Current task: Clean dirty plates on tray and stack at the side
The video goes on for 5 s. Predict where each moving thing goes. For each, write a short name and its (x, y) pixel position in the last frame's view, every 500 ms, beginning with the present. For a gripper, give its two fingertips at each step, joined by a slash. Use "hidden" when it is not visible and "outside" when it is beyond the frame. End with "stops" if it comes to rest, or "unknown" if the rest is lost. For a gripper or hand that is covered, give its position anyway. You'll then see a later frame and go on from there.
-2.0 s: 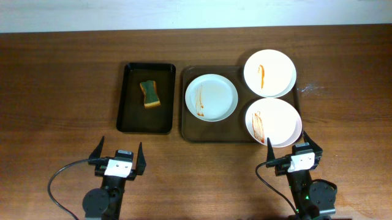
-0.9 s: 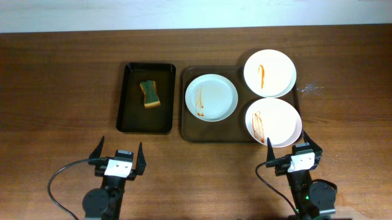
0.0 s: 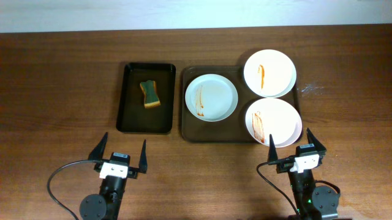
green and yellow sponge: (150, 94) (150, 94) (150, 94) (150, 94) (150, 94) (150, 94) (150, 94) (150, 95) (156, 95) (183, 87) (193, 88)
pale blue plate: (211, 98) (211, 98) (211, 98) (213, 98) (219, 97) (216, 97) (208, 98) (207, 100) (206, 100) (203, 101) (208, 97)
robot's left gripper: (108, 134)/(143, 140) (111, 102)/(147, 111) (135, 86)/(162, 88) (124, 88)/(152, 88) (124, 90)/(151, 89) (123, 91)/(151, 90) (128, 89)/(152, 89) (146, 94)/(158, 92) (149, 99)/(149, 99) (188, 85)/(188, 85) (205, 95)/(205, 95)
robot's right gripper: (272, 135)/(305, 129) (267, 122)/(301, 108) (239, 75)/(262, 68) (223, 93)/(236, 92) (230, 85)/(245, 84) (234, 95)/(242, 94) (230, 98)/(231, 98) (229, 97)/(230, 97) (228, 97)/(229, 97) (235, 101)/(235, 101) (238, 99)/(238, 99)

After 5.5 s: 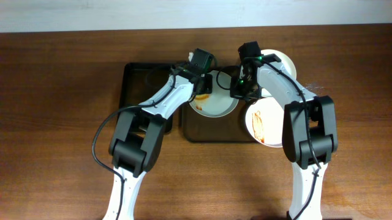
green and yellow sponge: (204, 89) (209, 93) (214, 97) (203, 92) (181, 63) (150, 52) (159, 56) (196, 79) (208, 102) stops
pale blue plate: (213, 94) (214, 94) (215, 94) (214, 93) (207, 99) (233, 99) (230, 77) (217, 95) stops
robot's left gripper: (200, 86)/(200, 86) (214, 97)/(214, 97) (204, 99)/(204, 99) (202, 90)/(202, 90) (181, 62)/(181, 62) (151, 52)/(151, 52) (153, 54)/(153, 54) (194, 77)/(194, 77) (207, 105)/(207, 105) (195, 101)/(195, 101) (205, 84)/(205, 84)
robot's right gripper: (237, 97)/(238, 97) (237, 97)/(238, 97) (238, 97)/(238, 97) (238, 96)/(238, 96) (231, 101)/(231, 101) (258, 89)/(258, 89) (250, 80)/(250, 80) (239, 107)/(239, 107) stops

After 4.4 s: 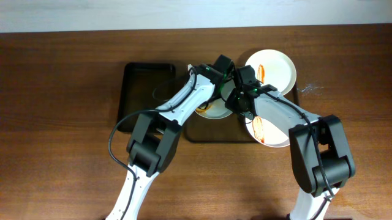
green and yellow sponge: (207, 102) (210, 100) (210, 101) (204, 97) (168, 67) (160, 61) (165, 63) (169, 62) (172, 61) stops
pale blue plate: (214, 95) (215, 93) (216, 95) (212, 97) (213, 108) (219, 94) (268, 84) (309, 94) (332, 103) stops
pale pink plate: (274, 122) (274, 122) (274, 122) (274, 122) (274, 122) (274, 122) (274, 122) (274, 122) (274, 122) (268, 124) (229, 118)
robot's left gripper: (198, 100)/(198, 100) (203, 86)/(203, 86) (214, 104)/(214, 104) (202, 96)/(202, 96) (176, 60)/(176, 60) (161, 61)/(161, 61) (165, 62)/(165, 62) (172, 62)/(172, 62) (173, 60)/(173, 60) stops
robot's right gripper: (235, 107)/(235, 107) (238, 105)/(238, 105) (239, 105)/(239, 105) (234, 106)/(234, 106) (234, 114)/(235, 114) (244, 87)/(244, 87) (271, 85)/(271, 85) (360, 115)/(361, 115) (339, 105)/(350, 115) (294, 134)/(298, 136) (245, 118)/(245, 118)

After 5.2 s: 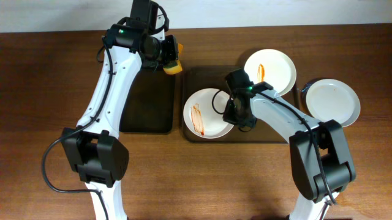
green and yellow sponge: (173, 59) (179, 63) (188, 77) (196, 97) (197, 103) (198, 109) (203, 113) (210, 114) (205, 110) (200, 106) (201, 105)
pale pink plate: (209, 113) (210, 112) (211, 107) (216, 105) (215, 106) (215, 107) (216, 107) (217, 103) (214, 104) (210, 104) (208, 105)
robot's left gripper: (174, 58)/(174, 58) (182, 65)/(182, 65) (196, 73)/(196, 73) (203, 101)/(203, 101) (215, 112)/(215, 112) (198, 95)/(198, 95) (207, 130)/(207, 130) (216, 106)/(216, 106) (196, 97)/(196, 97) (191, 98)/(191, 98) (204, 106)/(204, 106)
robot's right gripper: (235, 120)/(235, 120) (228, 108)/(238, 107) (240, 111)/(241, 111) (242, 111)/(242, 111) (244, 109)/(244, 109) (239, 109)/(239, 109) (239, 110)/(239, 110) (241, 108)/(241, 108) (237, 109)/(238, 109) (233, 105)/(233, 105) (231, 104)/(231, 104)

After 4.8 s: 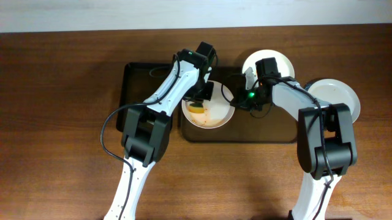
green and yellow sponge: (197, 103) (209, 109) (208, 109) (204, 106) (204, 98) (176, 73) (163, 64) (176, 76) (189, 88) (200, 105) (200, 109)
pale pink plate: (208, 105) (208, 106) (208, 106) (207, 106) (205, 105) (222, 100) (228, 97) (218, 98) (208, 99) stops
robot's left gripper: (201, 103)/(201, 103) (209, 104)/(209, 104) (196, 107)/(196, 107) (206, 100)/(206, 100) (203, 112)/(203, 112) (158, 55)/(158, 55) (157, 56)/(157, 56) (159, 62)/(159, 62) (191, 87)/(191, 87) (202, 110)/(202, 110) (189, 110)/(189, 110)
robot's right gripper: (231, 104)/(231, 104) (231, 104)/(231, 104) (230, 104)/(230, 104) (230, 104)/(230, 104) (228, 104)/(228, 104) (238, 111)/(238, 111) (258, 85)/(258, 85) (253, 83)/(254, 83) (233, 105)/(233, 105) (233, 104)/(233, 104) (230, 107)/(230, 107)

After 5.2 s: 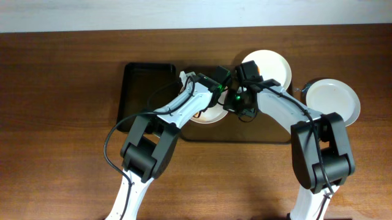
green and yellow sponge: (197, 106) (209, 119) (198, 121) (203, 122) (185, 98) (165, 63) (165, 64) (168, 67) (171, 68) (176, 68) (180, 68)
pale pink plate: (205, 100) (208, 108) (206, 110) (206, 110) (208, 110) (220, 98) (263, 84) (333, 96) (337, 101) stops
cream white plate: (265, 74) (265, 74) (265, 74) (265, 74) (265, 74) (265, 74) (265, 74) (265, 74) (265, 74) (260, 83) (253, 95)
robot's left gripper: (185, 103)/(185, 103) (208, 119)/(208, 119) (189, 115)/(189, 115) (208, 122)/(208, 122) (198, 88)/(198, 88) (161, 60)/(161, 60) (164, 62)/(164, 62) (168, 67)/(168, 67) (172, 66)/(172, 66) (178, 66)/(178, 66) (186, 65)/(186, 65)
robot's right gripper: (229, 108)/(230, 108) (231, 112)/(231, 112) (231, 111)/(231, 111) (230, 112)/(230, 112) (231, 111)/(231, 111) (258, 89)/(258, 89) (266, 81)/(266, 81) (369, 106)/(370, 106) (338, 96)/(356, 118) (278, 85)/(286, 87) (270, 113)/(277, 114)

